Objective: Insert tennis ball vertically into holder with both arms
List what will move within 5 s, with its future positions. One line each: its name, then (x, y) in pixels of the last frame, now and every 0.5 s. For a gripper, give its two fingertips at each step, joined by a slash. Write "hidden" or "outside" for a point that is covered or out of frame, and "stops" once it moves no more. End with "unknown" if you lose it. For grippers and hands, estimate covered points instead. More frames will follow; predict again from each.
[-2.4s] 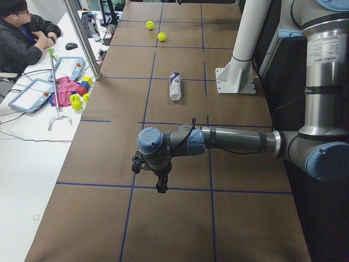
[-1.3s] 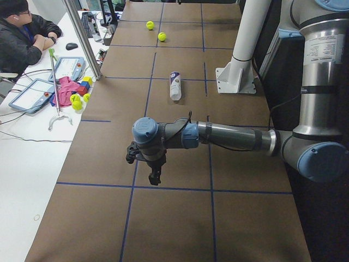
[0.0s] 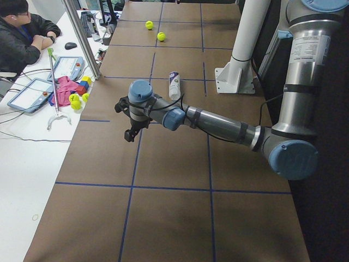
robot's left gripper: (131, 116)/(146, 108) (136, 80)/(151, 76) (150, 68)/(164, 65) (160, 64)/(173, 63) (163, 63)/(175, 64) (165, 68)/(177, 69) (168, 74)/(180, 74) (168, 78)/(180, 79) (170, 81)/(181, 82) stops

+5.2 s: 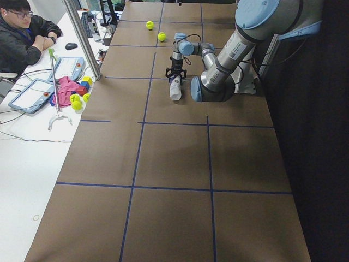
clear tennis ball can: (175, 88) (173, 77) (171, 67) (170, 59) (169, 56) (169, 53) (169, 55) (169, 58) (169, 61) (170, 65) (170, 65)
robot's left gripper: (170, 84)/(180, 84) (170, 80)/(179, 81) (166, 61)/(176, 63) (160, 44)/(171, 44) (159, 43)/(170, 43) (163, 39)/(174, 38) (161, 41)/(172, 40) (161, 48)/(171, 47) (164, 54)/(174, 52) (164, 57)/(174, 55) (164, 57)/(174, 56)

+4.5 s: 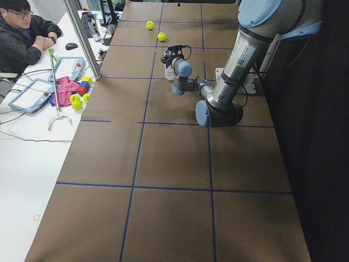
robot's right gripper: (179, 8)/(178, 4) (179, 8)/(177, 4) (177, 7)/(175, 3) (170, 9)/(168, 5) (164, 23)/(161, 18) (162, 35)/(159, 30) (162, 37)/(160, 31) (163, 39)/(160, 32) (164, 41)/(161, 35) (164, 43)/(161, 37) (162, 41)/(160, 37)

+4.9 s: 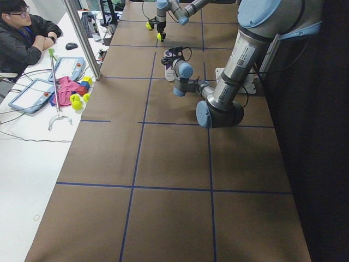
yellow tennis ball: (161, 37) (162, 33) (164, 31) (168, 36) (171, 38) (172, 41) (171, 54) (169, 74) stops
robot's right gripper: (163, 42)/(160, 38) (162, 37)/(161, 33) (164, 39)/(163, 35) (167, 43)/(168, 39) (171, 47)/(172, 43) (172, 49)/(173, 44) (172, 49)/(173, 43) (172, 48)/(173, 42) (168, 43)/(168, 37) (161, 33)/(159, 27) (153, 22)/(150, 15)

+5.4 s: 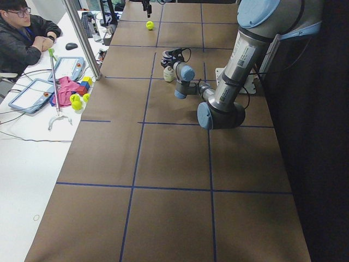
yellow tennis ball: (150, 25) (150, 25) (150, 25) (150, 25) (150, 25) (150, 25) (149, 24) (147, 21) (155, 28) (162, 34) (168, 40)
robot's right gripper: (150, 19)/(146, 12) (148, 24)/(144, 19) (151, 27)/(146, 22) (152, 27)/(147, 21) (153, 29)/(148, 23) (153, 29)/(149, 25) (150, 29)/(147, 24) (151, 26)/(148, 22) (157, 33)/(156, 29) (163, 39)/(164, 35) (169, 44)/(170, 39)

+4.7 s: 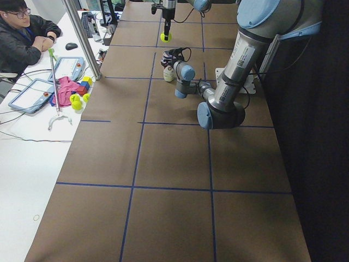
yellow tennis ball: (166, 37) (170, 41) (169, 58) (168, 69) (168, 69) (168, 69) (168, 69) hidden hidden hidden hidden
robot's left gripper: (163, 59)/(174, 56) (163, 59)/(174, 56) (163, 59)/(174, 56) (163, 59)/(174, 56) (163, 58)/(174, 55) (163, 57)/(173, 53) (163, 50)/(174, 46) (153, 44)/(164, 40) (143, 49)/(154, 45) (131, 65)/(142, 61) (115, 90)/(128, 86)
robot's right gripper: (166, 41)/(167, 37) (170, 46)/(171, 41) (171, 48)/(172, 42) (171, 48)/(172, 41) (169, 45)/(169, 38) (165, 37)/(163, 31) (163, 32)/(160, 25) (161, 23)/(157, 17) (163, 10)/(158, 4) (166, 2)/outside outside

